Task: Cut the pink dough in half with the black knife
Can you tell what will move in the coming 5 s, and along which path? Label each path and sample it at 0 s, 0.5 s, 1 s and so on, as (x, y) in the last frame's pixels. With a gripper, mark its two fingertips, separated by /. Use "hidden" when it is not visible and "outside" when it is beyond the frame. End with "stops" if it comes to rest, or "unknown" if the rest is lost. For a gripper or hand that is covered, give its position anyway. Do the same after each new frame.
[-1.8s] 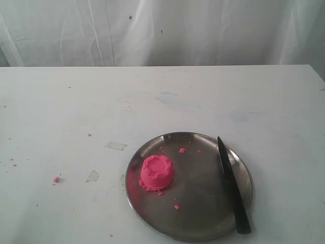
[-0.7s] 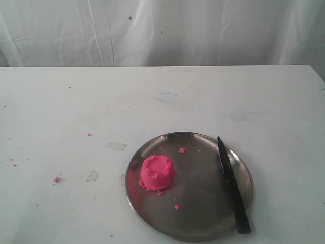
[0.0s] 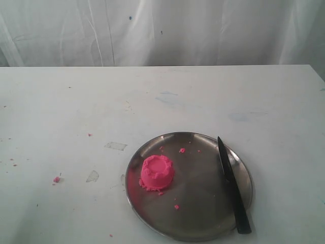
robot's right gripper: outside outside outside (248, 170)/(248, 170) (228, 181)/(232, 182) (224, 188)/(242, 190) (224, 190)/(246, 192) (220, 189)/(241, 192) (214, 166)/(234, 166) (232, 174)/(253, 161) (225, 194)/(246, 180)

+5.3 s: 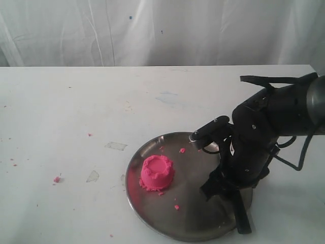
black knife: (233, 187) (230, 186) (233, 197) (232, 198) (235, 197) (234, 202) (228, 202) (225, 204) stops
robot's right gripper: (222, 198)/(242, 184) (232, 201)/(242, 194) (239, 215)/(249, 208) (235, 217)/(251, 206) (245, 212)/(254, 205) (237, 222)/(246, 215) (231, 218)/(243, 208) (237, 207)/(250, 196) (245, 181)/(259, 184) (248, 217)/(270, 221) (234, 228)/(255, 237)

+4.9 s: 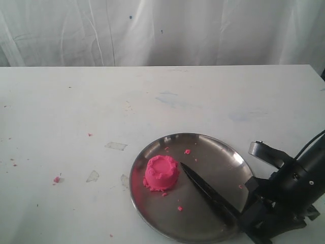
black knife: (225, 204) (225, 204) (243, 198) (237, 191) (217, 155) (206, 149) (193, 156) (190, 151) (189, 150) (192, 143) (195, 142)
robot's left gripper: outside outside outside outside outside outside outside outside outside (83, 144)/(85, 145) (88, 141)/(105, 146)
robot's right gripper: (237, 229)/(258, 236) (232, 231)/(251, 240) (241, 240)/(248, 243) (241, 231)/(248, 234) (222, 204)/(229, 201) (219, 199)/(226, 195) (208, 205)/(215, 200) (203, 201)/(211, 196) (201, 199)/(208, 195) (205, 191)/(212, 186) (207, 189)/(215, 184)

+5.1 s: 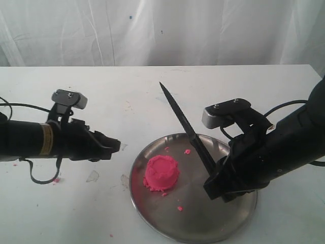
black knife: (196, 142) (196, 142) (195, 142) (195, 142) (194, 142) (188, 137) (172, 134) (158, 145) (143, 152) (127, 146) (128, 154)
round metal plate: (193, 188) (193, 188) (189, 189) (154, 189) (116, 187) (114, 185) stops
pink dough: (161, 173) (161, 173) (157, 172) (135, 165) (112, 156) stops
robot's left gripper: (108, 145)/(123, 147) (139, 166)/(140, 167) (143, 174)/(144, 175) (116, 155)/(117, 156) (102, 141)/(103, 142) (73, 96)/(75, 97) (61, 142)/(63, 143) (81, 127)/(83, 128) (107, 108)/(109, 109) (112, 109)/(114, 110) (100, 123)/(101, 123)
robot's right gripper: (208, 189)/(215, 184) (207, 188)/(215, 184) (207, 188)/(215, 184) (205, 188)/(213, 184) (205, 189)/(213, 184) (204, 192)/(212, 187) (188, 173)/(195, 167) (170, 179)/(177, 173) (168, 185)/(174, 179) (147, 178)/(154, 173) (149, 185)/(156, 179)

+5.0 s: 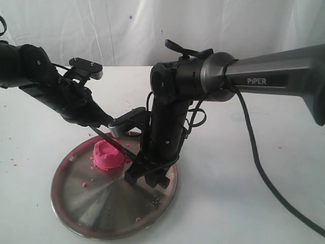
black knife: (128, 154) (128, 154) (128, 154) (127, 157) (127, 159) (127, 161) stops
robot's left gripper: (100, 123)/(101, 123) (98, 123)/(99, 124) (97, 129)/(99, 130) (94, 138)/(96, 138) (95, 138)/(96, 139) (95, 143)/(96, 144) (94, 144)/(96, 145) (93, 138)/(94, 138) (94, 136)/(95, 137) (94, 137)/(96, 138) (95, 131)/(97, 131)
robot's right gripper: (149, 185)/(156, 179) (149, 184)/(155, 178) (149, 184)/(155, 178) (149, 184)/(155, 179) (149, 190)/(155, 184) (149, 191)/(155, 186) (149, 194)/(155, 189) (149, 194)/(155, 188) (149, 194)/(155, 188) (149, 194)/(155, 188) (151, 197)/(157, 192)

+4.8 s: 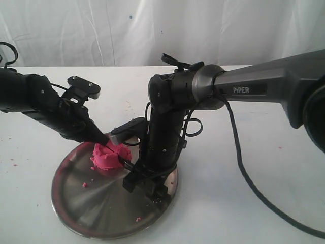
black knife: (126, 162) (129, 165) (131, 167) (131, 167) (130, 167) (130, 168) (130, 169) (130, 168) (130, 167) stops
robot's left gripper: (95, 136)/(96, 137) (95, 131)/(96, 131) (95, 132)/(97, 133) (96, 135)/(98, 136) (99, 141)/(101, 141) (99, 144)/(101, 145) (99, 146)/(100, 147) (99, 145)/(100, 146) (97, 133)/(98, 133) (95, 143)/(96, 144) (94, 140)/(96, 141)
robot's right gripper: (150, 195)/(156, 190) (154, 201)/(160, 195) (154, 201)/(160, 195) (154, 201)/(160, 195) (154, 201)/(160, 195) (156, 198)/(162, 192) (156, 195)/(161, 189) stops

